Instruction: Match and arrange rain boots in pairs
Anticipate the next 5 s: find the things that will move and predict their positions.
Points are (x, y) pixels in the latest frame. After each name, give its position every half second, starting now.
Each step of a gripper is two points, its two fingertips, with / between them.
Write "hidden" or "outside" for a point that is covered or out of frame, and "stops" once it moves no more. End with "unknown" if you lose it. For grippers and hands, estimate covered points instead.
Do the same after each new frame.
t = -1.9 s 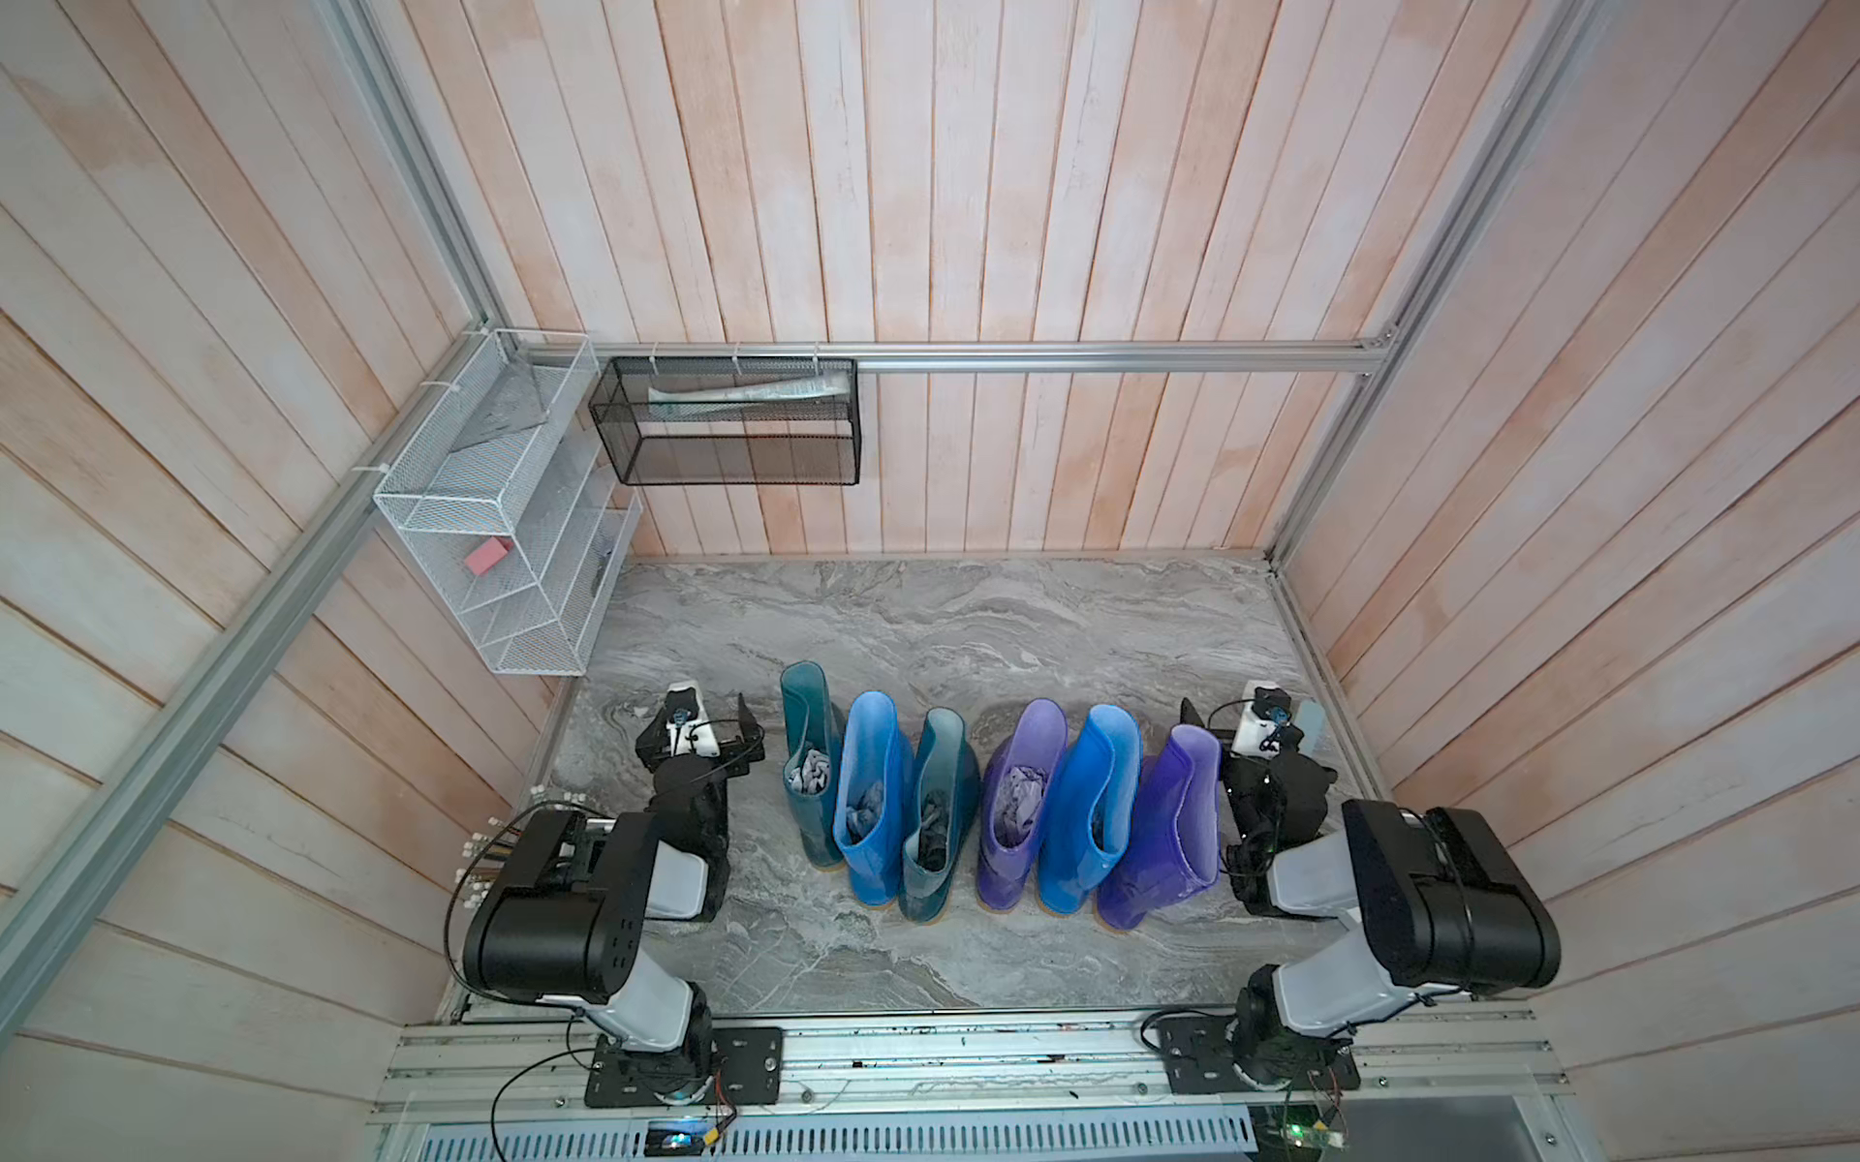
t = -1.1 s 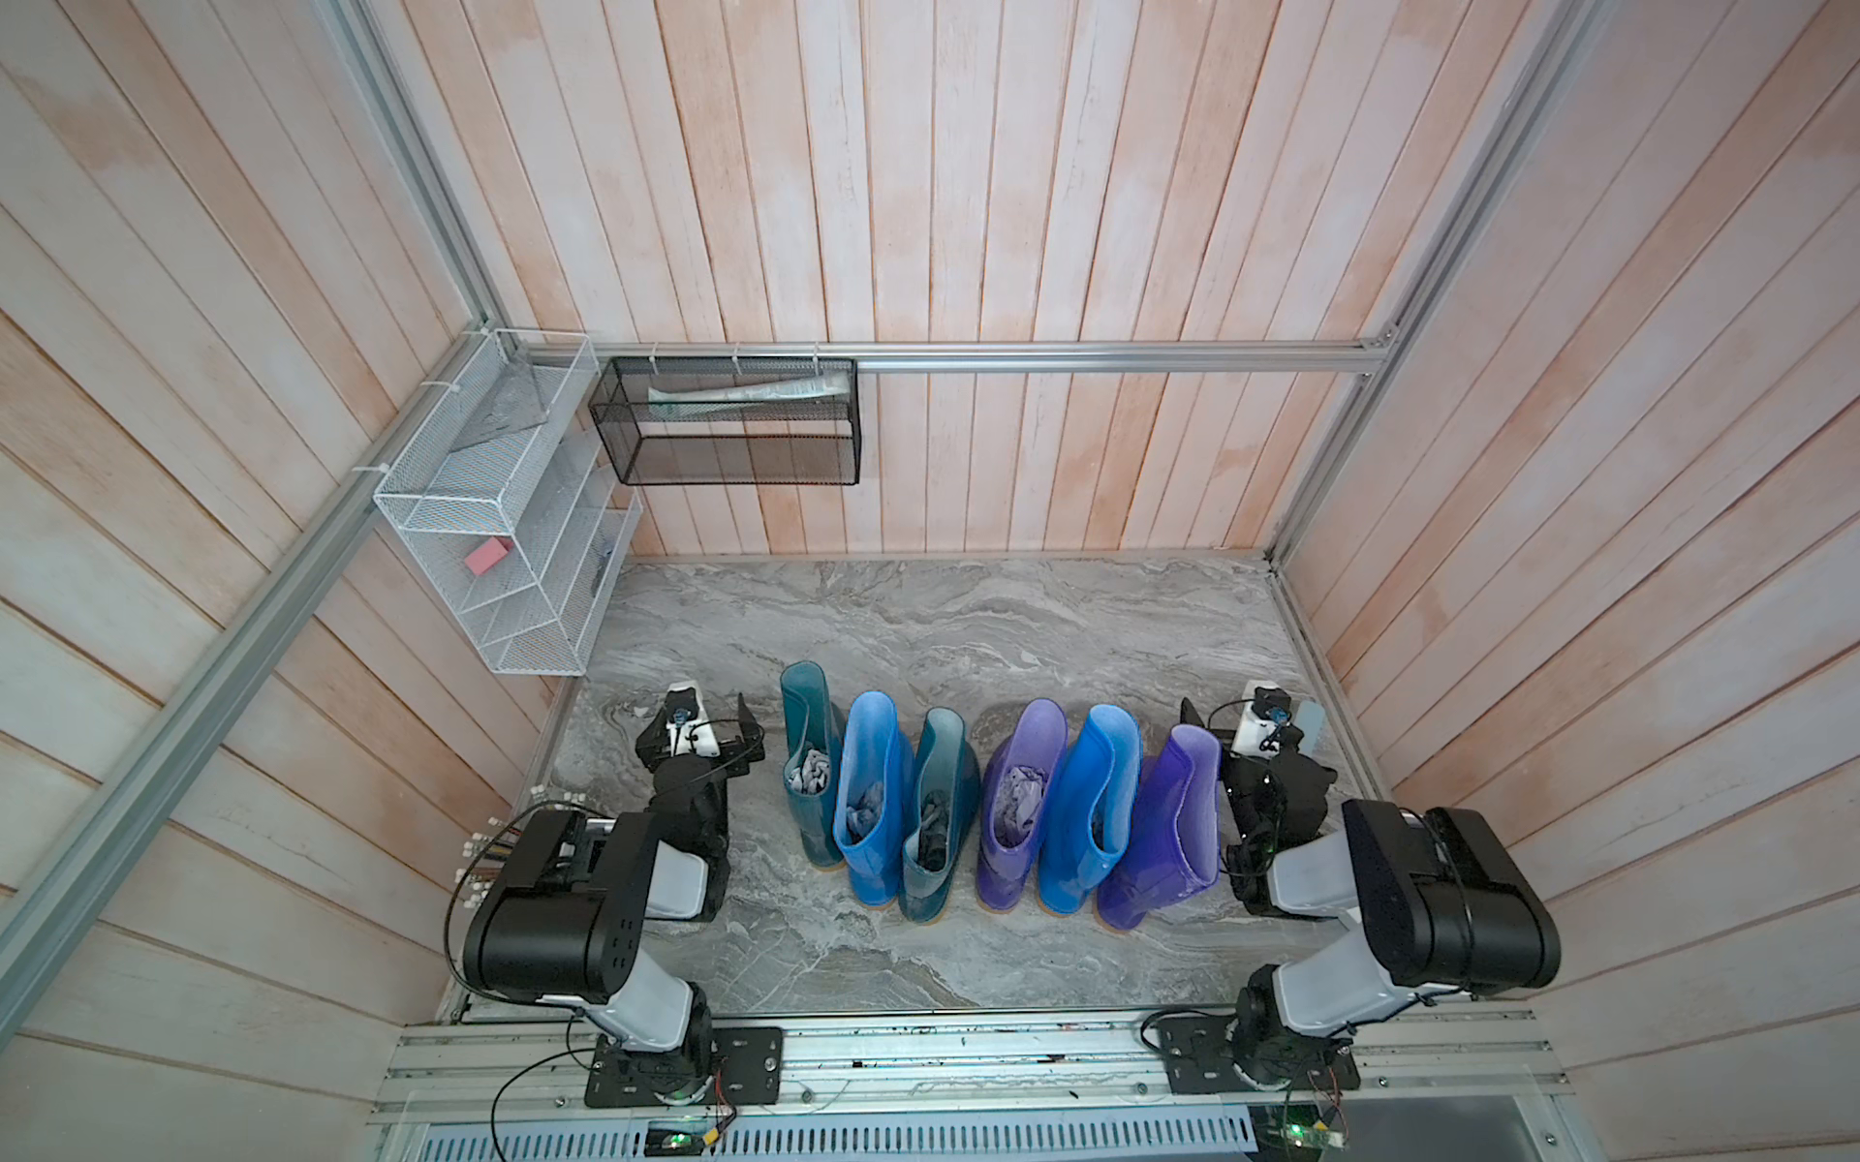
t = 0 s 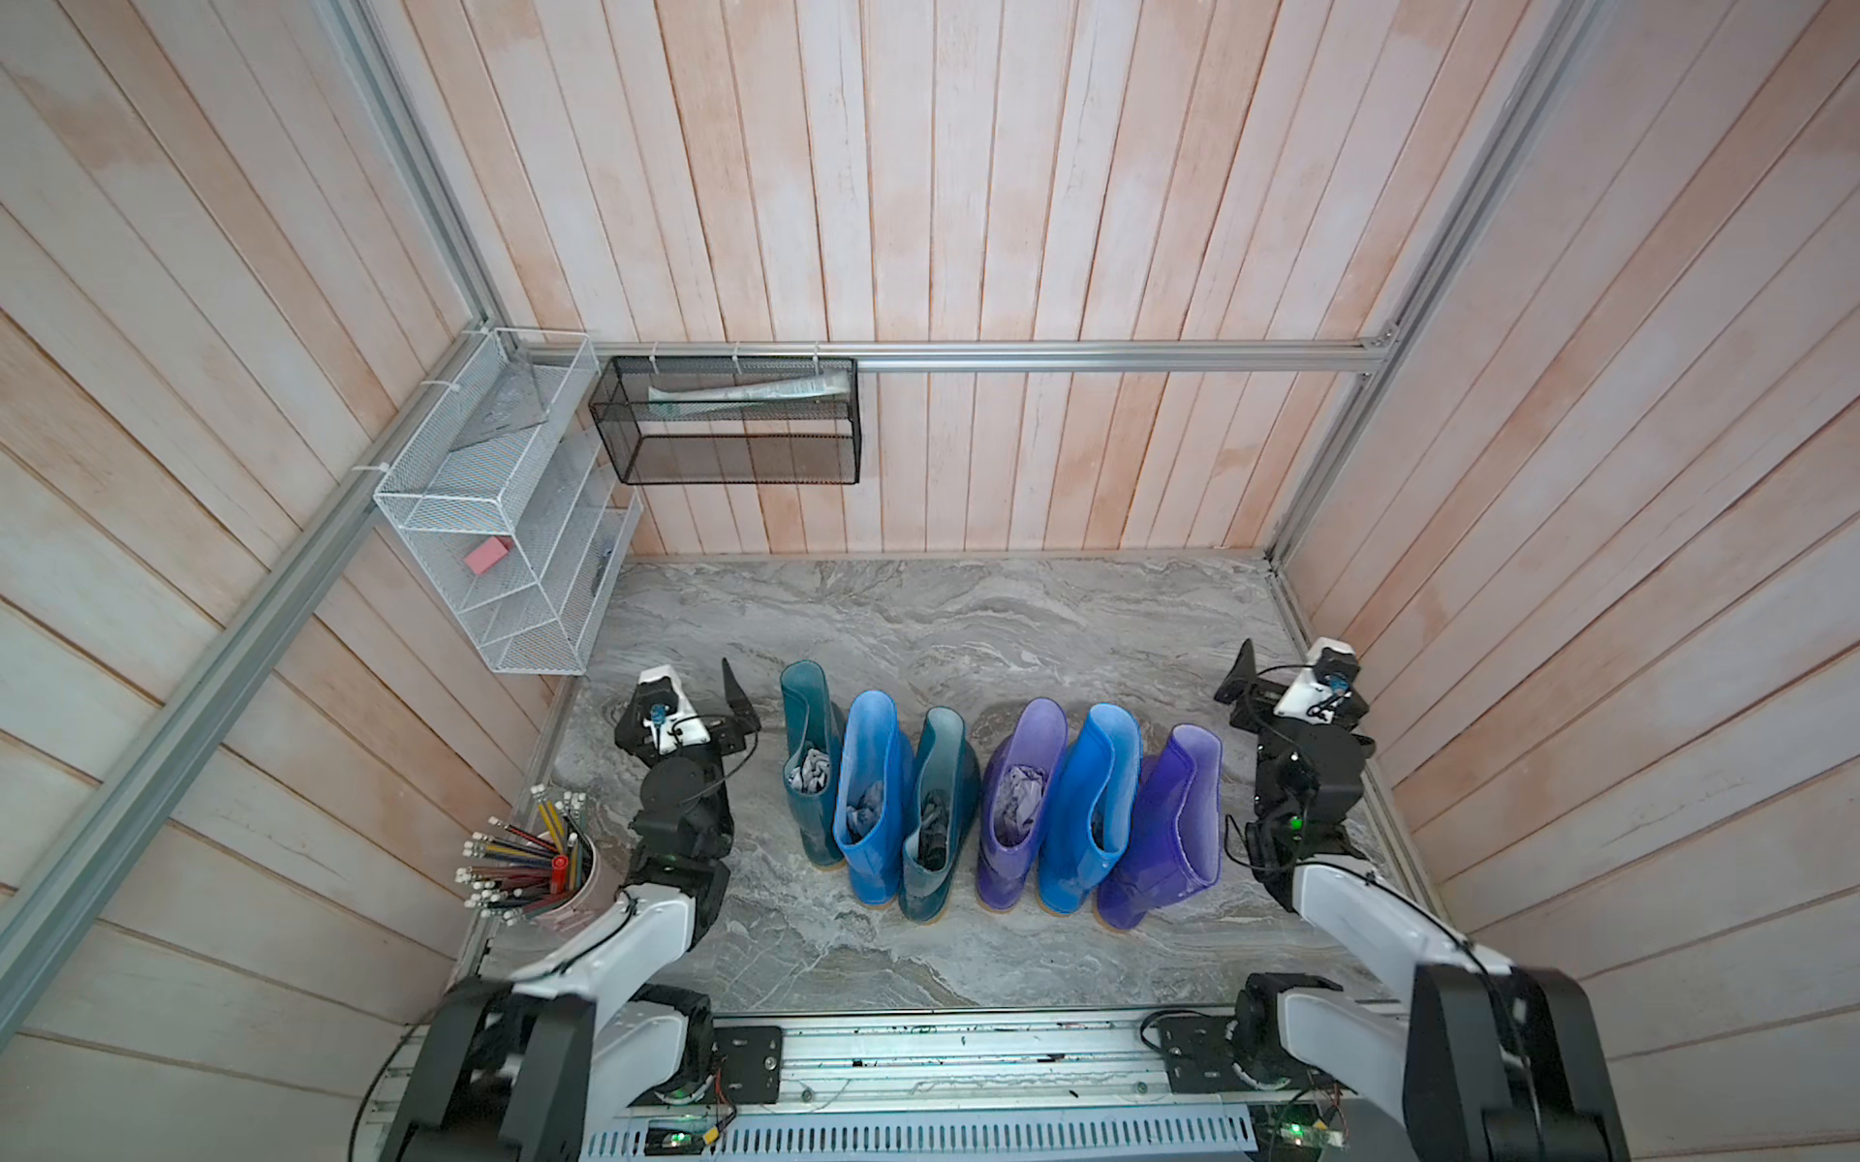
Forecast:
teal rain boot: (814, 761) (814, 761) (814, 761) (814, 761) (813, 759) (807, 747) (798, 681) (795, 630) (807, 607) (834, 607) (840, 607)
left gripper: (645, 671)/(724, 657) (599, 552)/(692, 535) (770, 668)/(825, 665) (801, 723)/(849, 726) (803, 734)/(830, 737) (794, 713)/(811, 716) (784, 635)/(798, 638) (778, 586)/(792, 586) (784, 556)/(802, 558) (794, 538)/(824, 546) (826, 518)/(870, 520)
right gripper: (1250, 639)/(1325, 648) (1296, 555)/(1378, 575) (1209, 613)/(1267, 622) (1199, 634)/(1254, 643) (1202, 637)/(1258, 645) (1199, 638)/(1254, 647) (1193, 634)/(1248, 642) (1185, 620)/(1241, 629) (1179, 612)/(1234, 621) stops

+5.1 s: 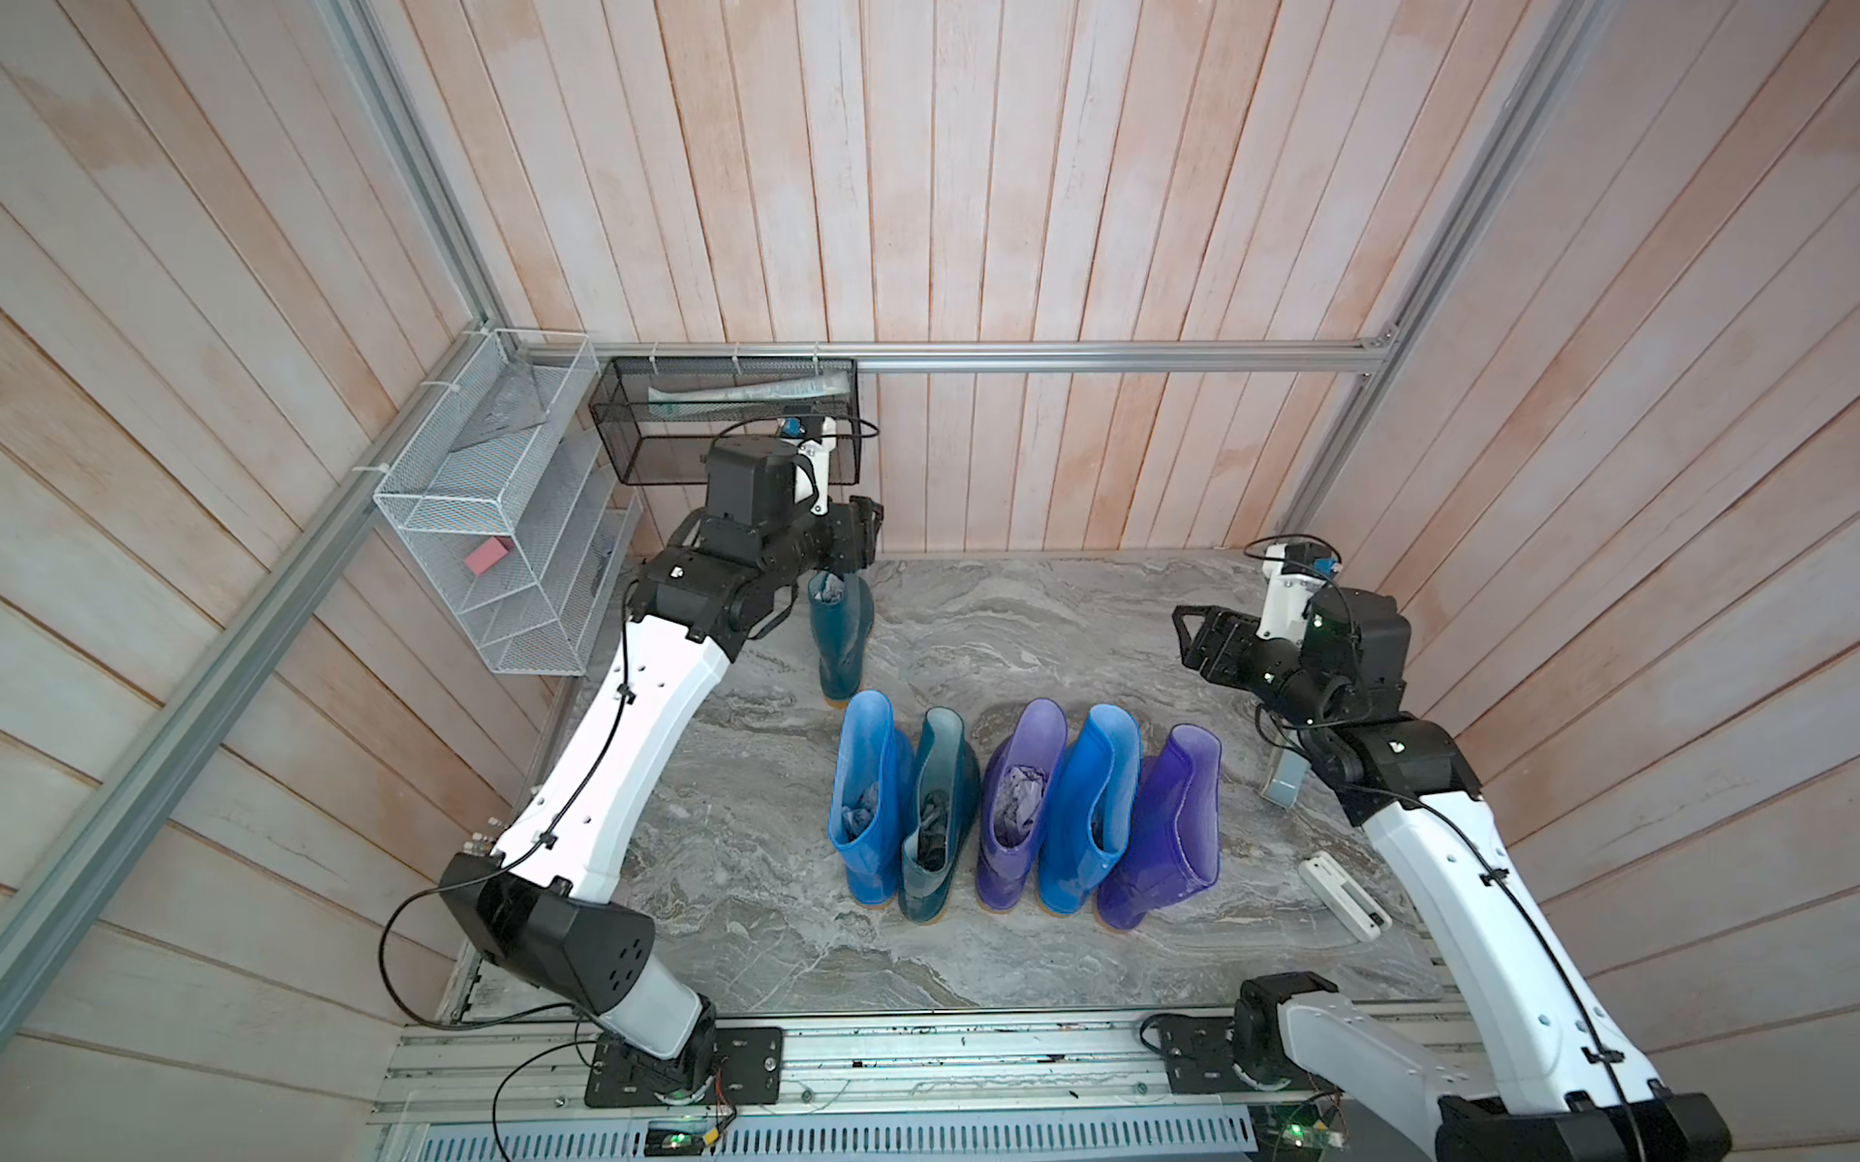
teal rain boot: (939, 810) (939, 810) (939, 810) (939, 810) (939, 810) (939, 810) (944, 793) (945, 740) (940, 651) (925, 608) (905, 600)
left gripper: (834, 514)/(881, 514) (863, 613)/(913, 613) (892, 738)/(942, 741) (927, 787)/(979, 793) (944, 792)/(975, 798) (952, 793)/(969, 797) (957, 764)/(971, 767) (949, 702)/(964, 705) (940, 613)/(955, 616) (925, 573)/(939, 576) (893, 562)/(907, 565)
right gripper: (1174, 607)/(1229, 616) (1168, 616)/(1224, 625) (1165, 616)/(1221, 625) (1171, 622)/(1226, 630) (1171, 631)/(1226, 638) (1169, 636)/(1224, 641) stops

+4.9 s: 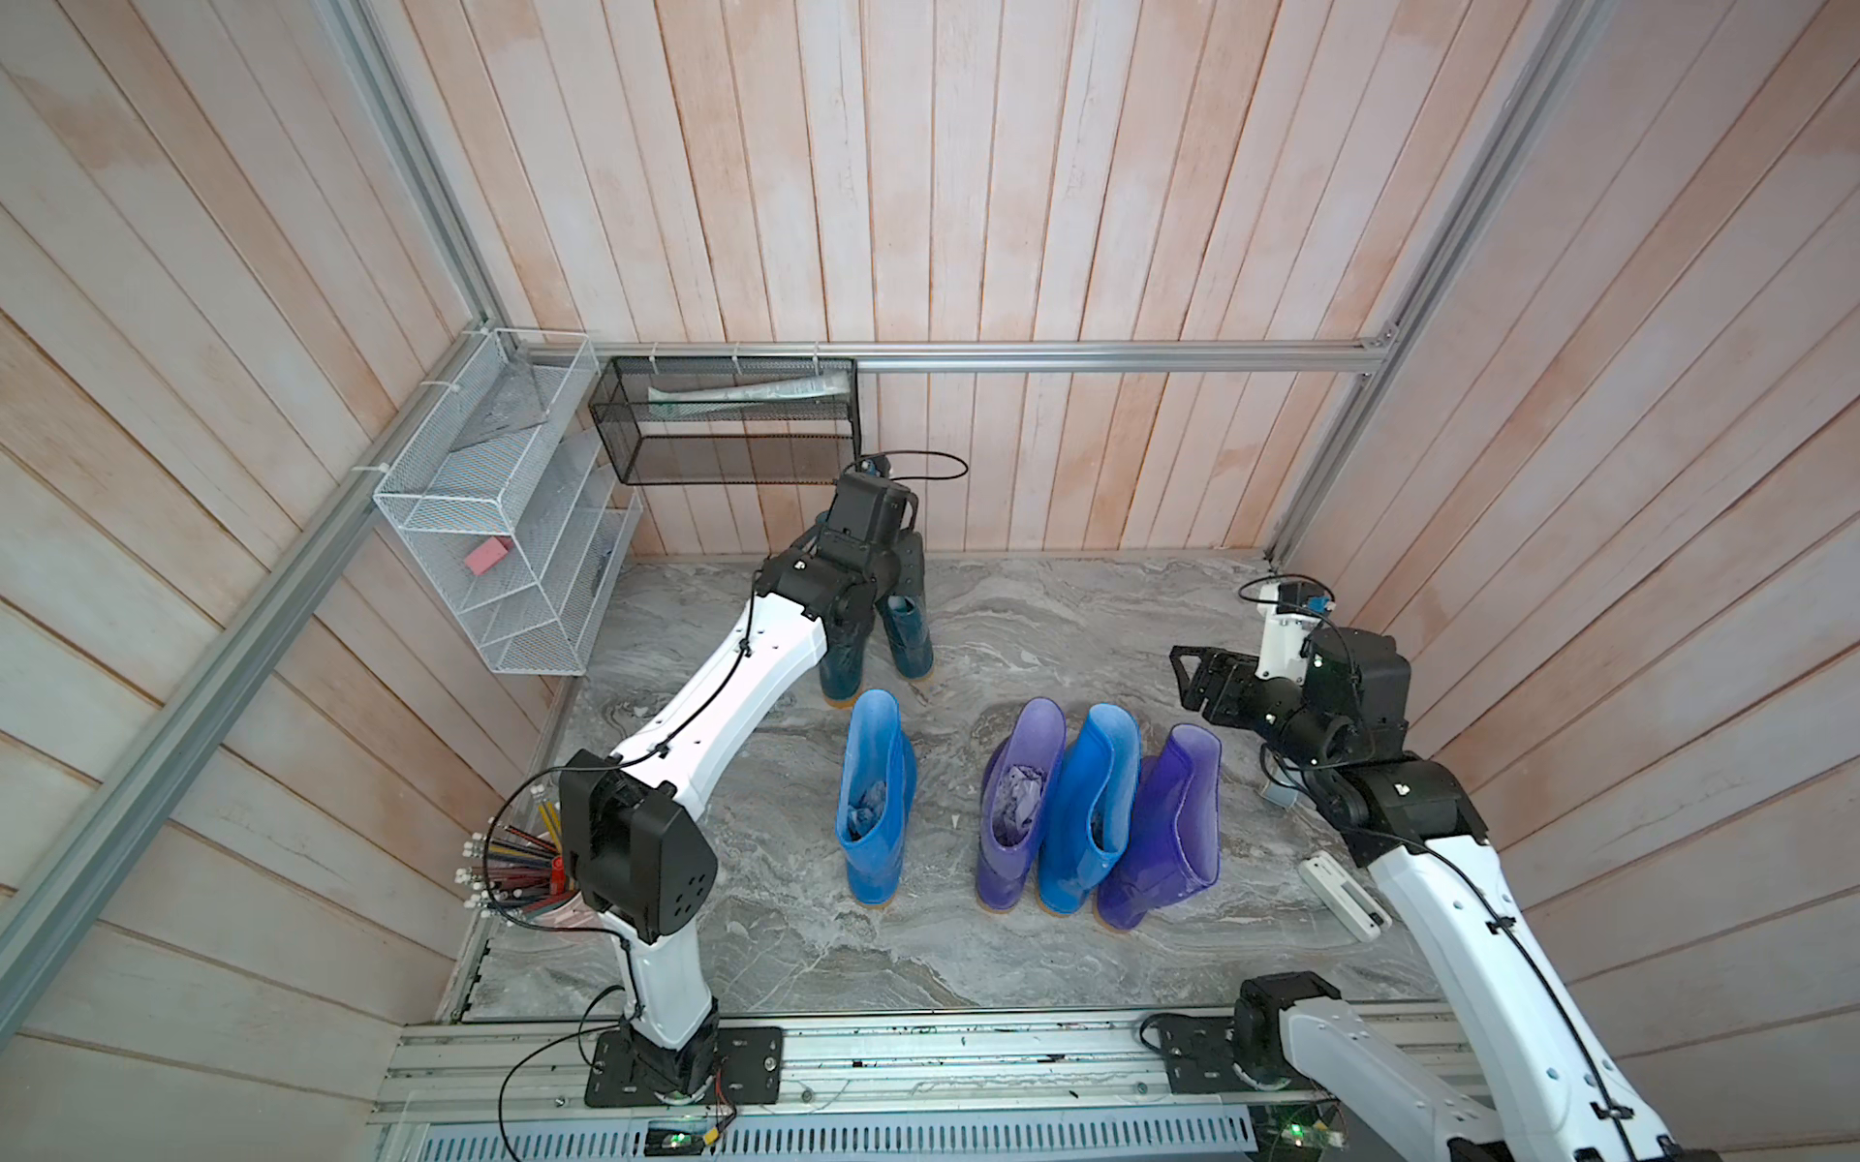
left gripper: (895, 561)/(910, 564) (886, 566)/(901, 569) (886, 572)/(901, 575) (886, 575)/(901, 578) (886, 569)/(901, 572) (884, 575)/(898, 577) (876, 559)/(910, 566) (854, 536)/(900, 541) (832, 599)/(882, 602) (835, 702)/(890, 705) (854, 767)/(904, 773)

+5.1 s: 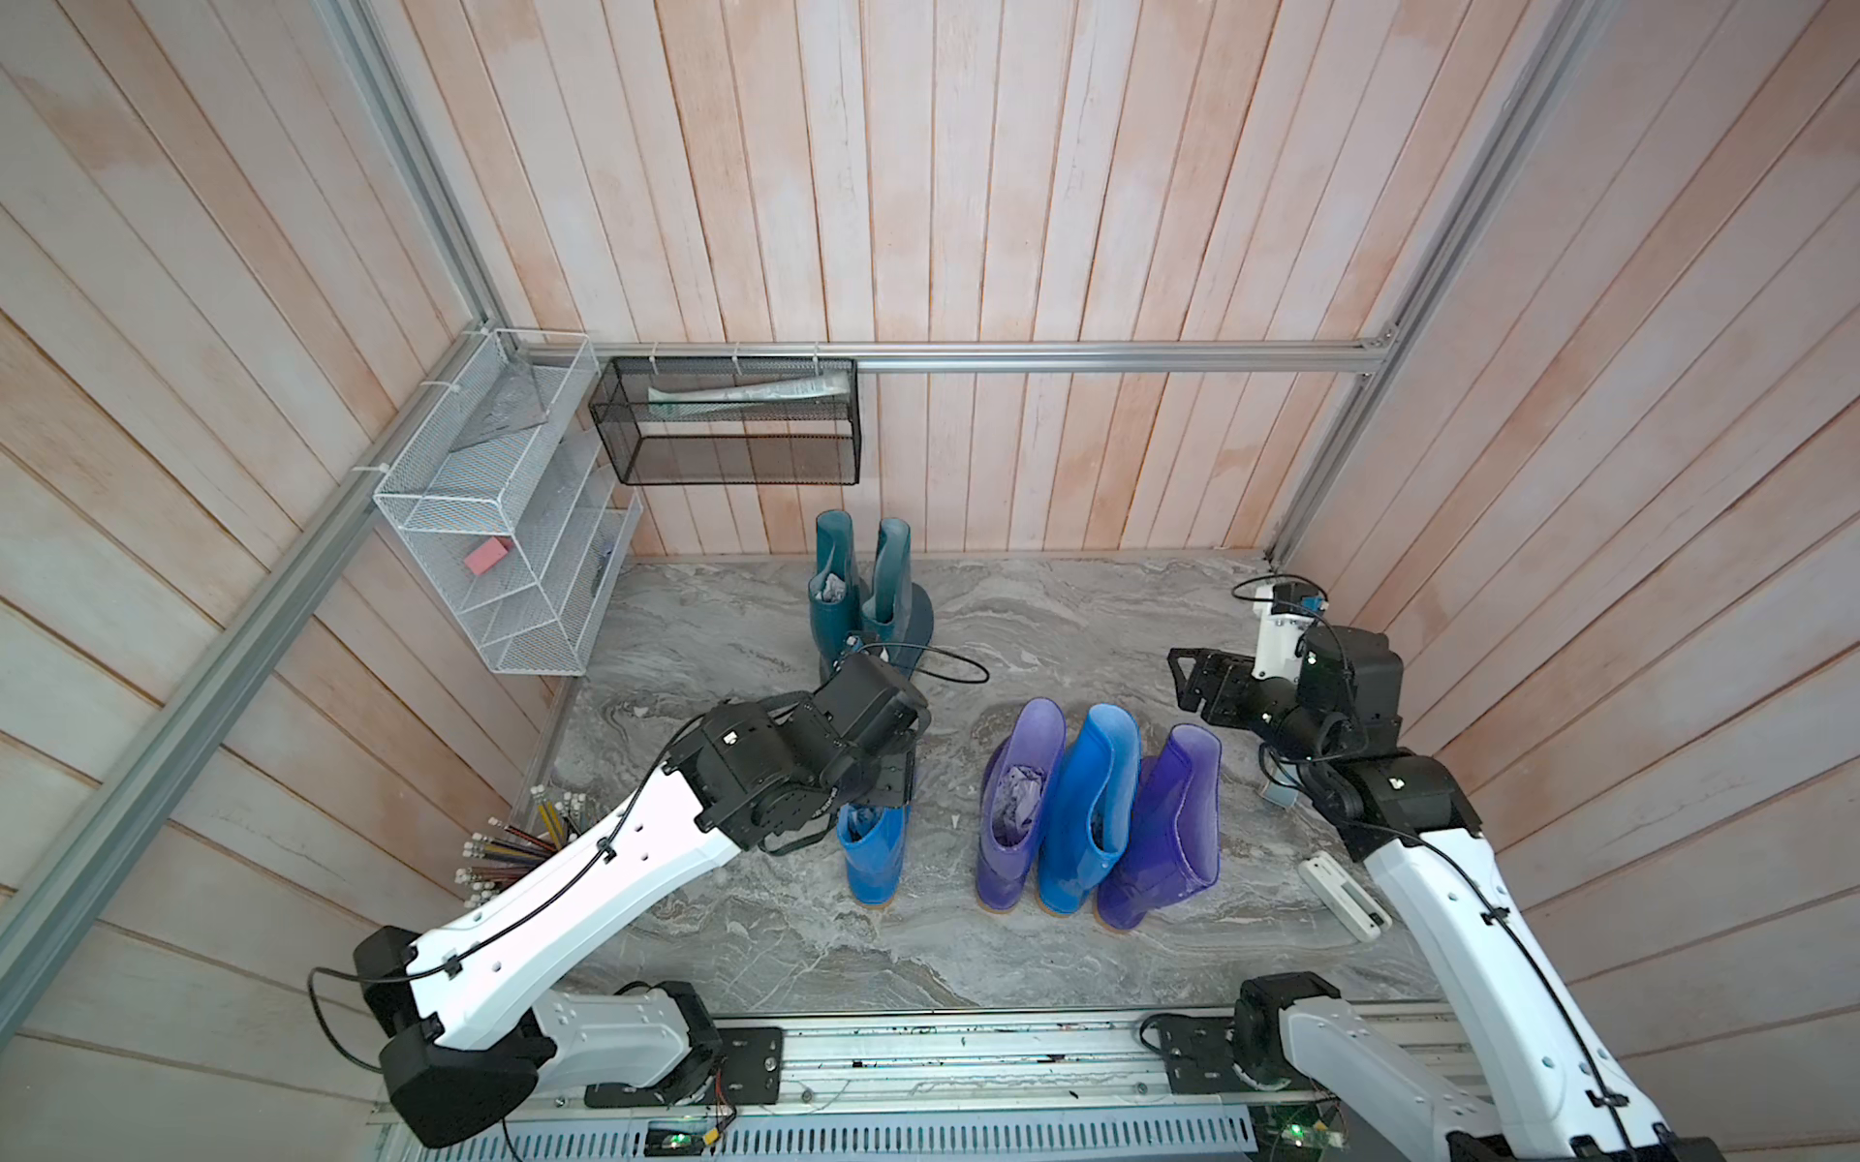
blue rain boot: (872, 796) (878, 799) (896, 810) (914, 790) (921, 740) (934, 692) (943, 654) (955, 641) stops
left gripper: (857, 779)/(907, 784) (878, 790)/(892, 793) (892, 783)/(906, 786) (914, 754)/(929, 757) (921, 698)/(936, 701) (930, 646)/(945, 649) (935, 608)/(950, 611) (946, 594)/(961, 597) (947, 580)/(970, 583) (942, 562)/(976, 565) (906, 596)/(948, 598)

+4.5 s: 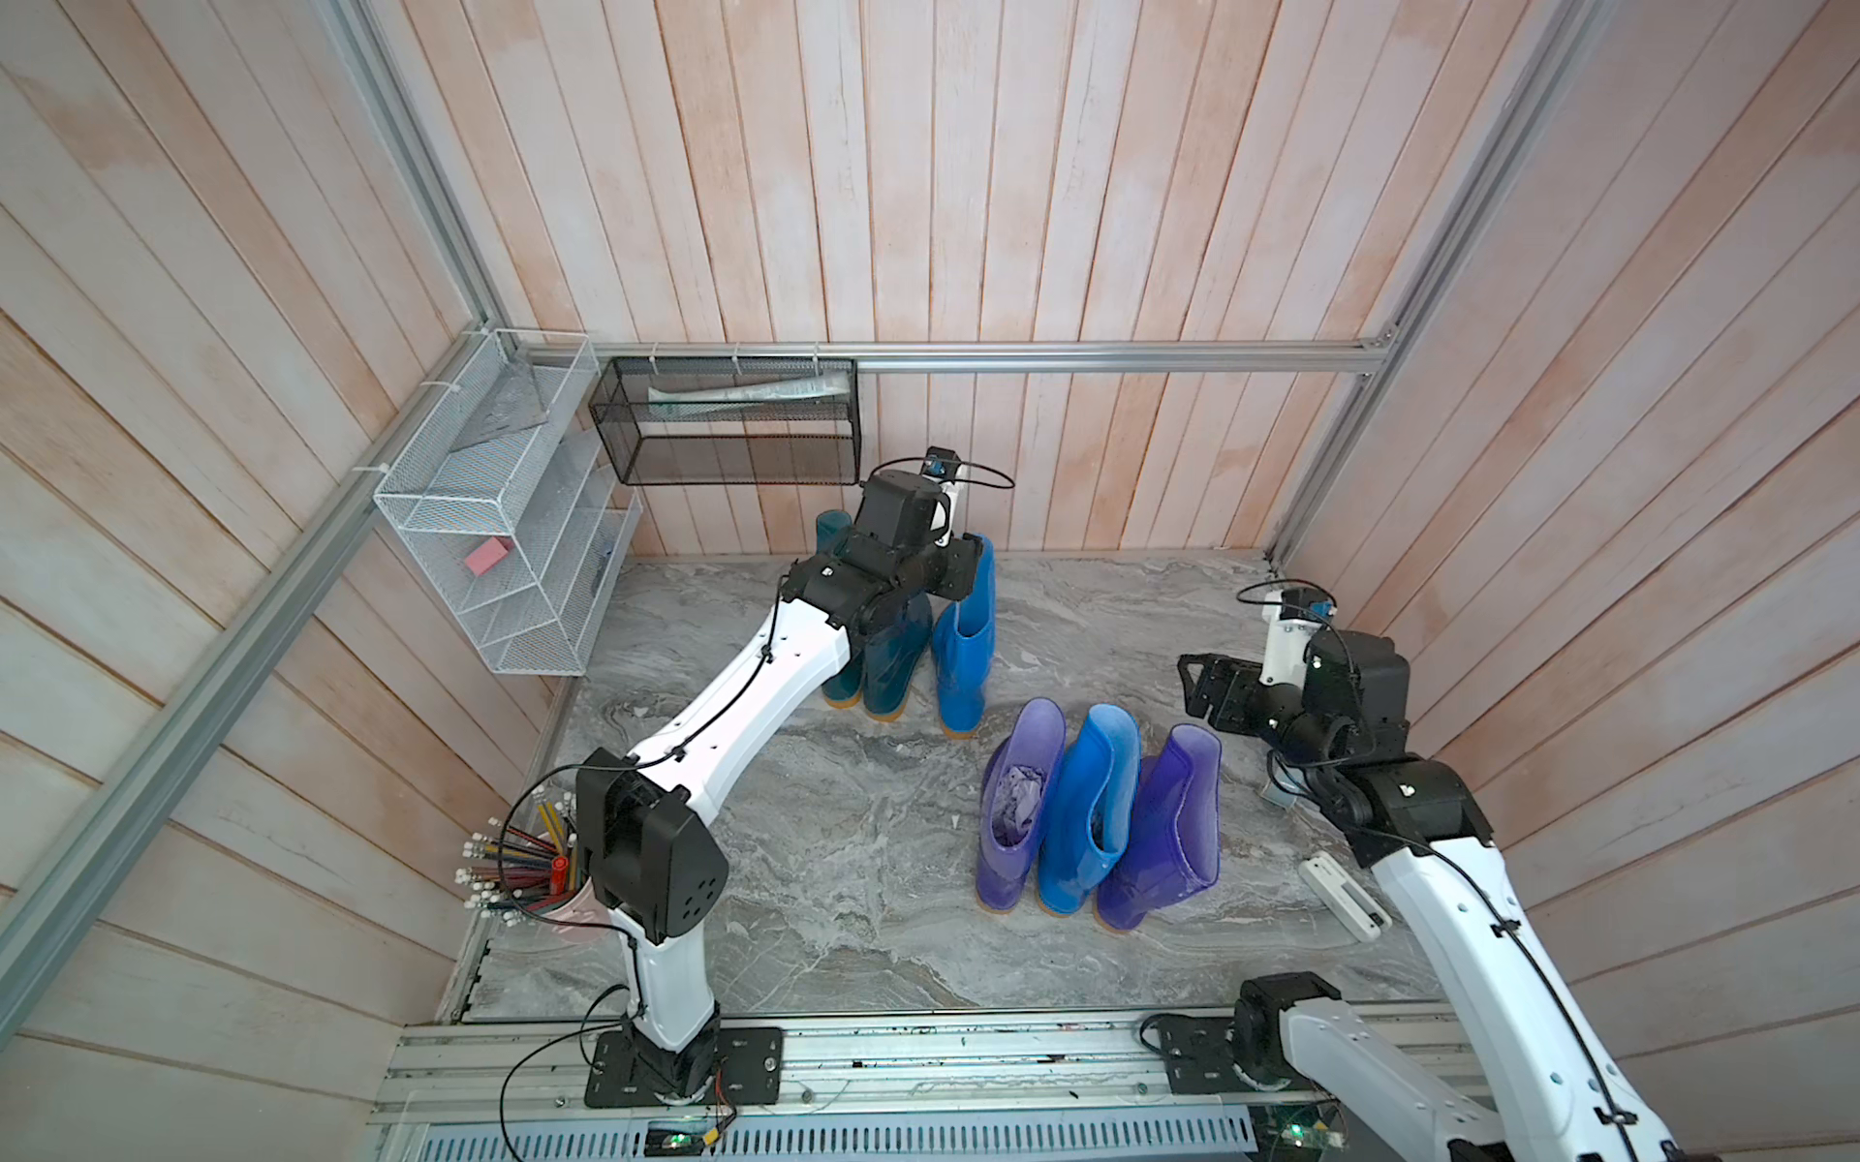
blue rain boot: (1087, 808) (1086, 809) (1085, 810) (1084, 810) (1087, 810) (1084, 808) (1082, 808) (1090, 795) (1112, 745) (1104, 685) (1090, 622)
left gripper: (942, 561)/(976, 564) (904, 598)/(945, 600) (866, 636)/(915, 637) (828, 674)/(883, 674) stops
right gripper: (1180, 657)/(1235, 662) (1146, 683)/(1199, 688) (1112, 709)/(1163, 715) (1078, 735)/(1128, 741) (1096, 738)/(1145, 744) (1084, 741)/(1125, 744) (1094, 743)/(1113, 746) (1102, 733)/(1117, 736) (1131, 679)/(1145, 682) (1121, 617)/(1135, 619) (1101, 552)/(1116, 555)

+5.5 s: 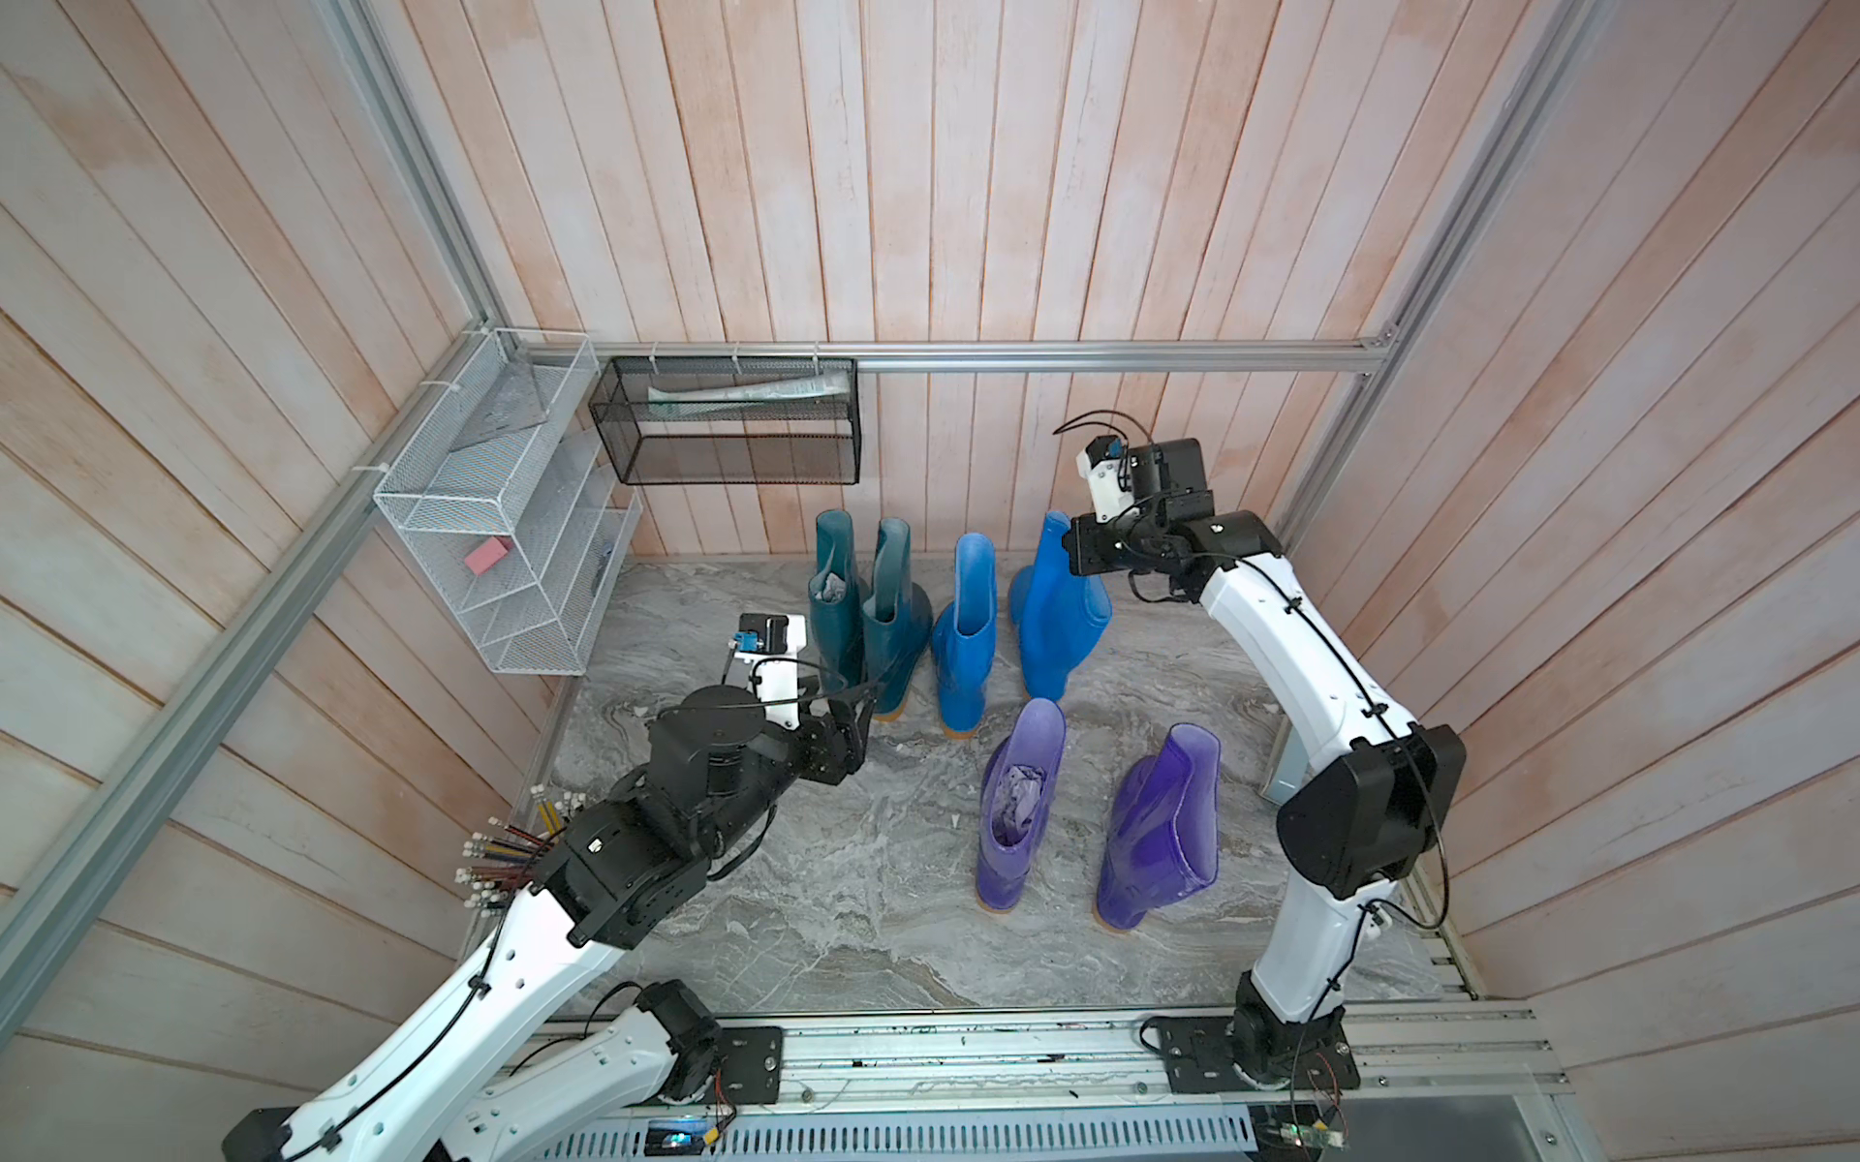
purple rain boot: (1017, 802) (1017, 802) (1017, 802) (1017, 802) (1017, 802) (1017, 802) (1017, 802) (1017, 802) (1024, 797) (1042, 784) (1059, 772)
left gripper: (820, 686)/(878, 686) (811, 694)/(869, 694) (814, 697)/(869, 697) (831, 697)/(886, 700) (854, 703)/(910, 709) (965, 752)/(1014, 767) (1003, 784)/(1046, 796) (1008, 799)/(1043, 810) (1019, 799)/(1046, 810) (1037, 779)/(1059, 788) (1055, 759)/(1073, 766)
right gripper: (1064, 543)/(1078, 546) (1032, 555)/(1046, 558) (1020, 558)/(1035, 561) (1011, 555)/(1046, 558) (1046, 526)/(1090, 529) (1093, 593)/(1139, 596) (1131, 622)/(1180, 625) (1141, 636)/(1191, 641) (1151, 646)/(1201, 652) (1159, 650)/(1210, 656) (1167, 654)/(1218, 660)

